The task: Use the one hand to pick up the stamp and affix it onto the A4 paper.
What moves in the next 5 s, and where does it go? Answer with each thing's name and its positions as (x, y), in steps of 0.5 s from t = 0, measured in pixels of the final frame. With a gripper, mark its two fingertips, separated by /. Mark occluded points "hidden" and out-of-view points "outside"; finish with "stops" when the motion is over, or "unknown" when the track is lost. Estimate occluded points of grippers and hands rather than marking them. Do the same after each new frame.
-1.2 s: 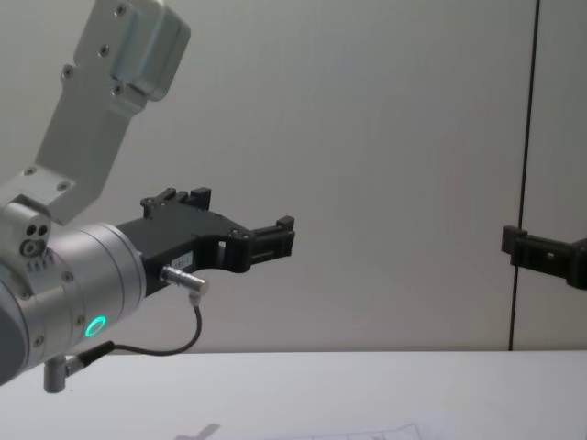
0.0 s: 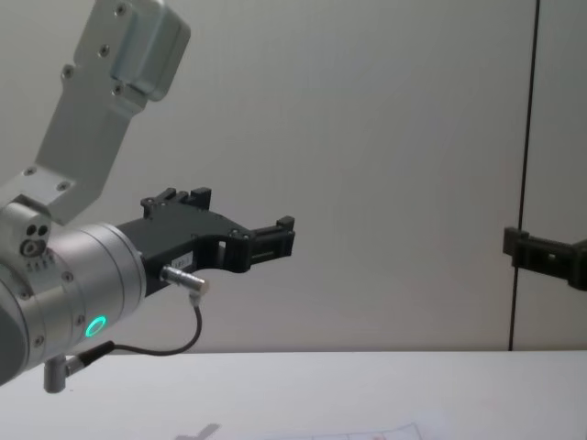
wooden stamp: hidden hidden hidden hidden hidden hidden hidden (582, 427) (549, 364) (490, 366) (441, 414)
right gripper: (511, 241)/(585, 225) (540, 267)/(585, 252) (568, 321)/(585, 306) (577, 385)/(585, 369) outside outside outside outside (556, 353)/(569, 344) (496, 354)/(518, 344) (447, 407)/(469, 396)

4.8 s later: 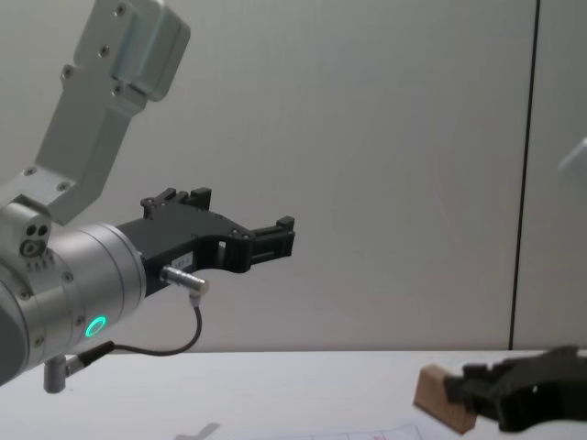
wooden stamp: (446, 400) (431, 438) hidden hidden hidden hidden (513, 274) (579, 330) hidden (585, 418) (582, 424)
right gripper: (451, 389)/(473, 377) (438, 438)/(461, 431) (437, 438)/(460, 438) outside outside outside (517, 279)/(542, 273) (585, 337)/(585, 330) outside outside outside

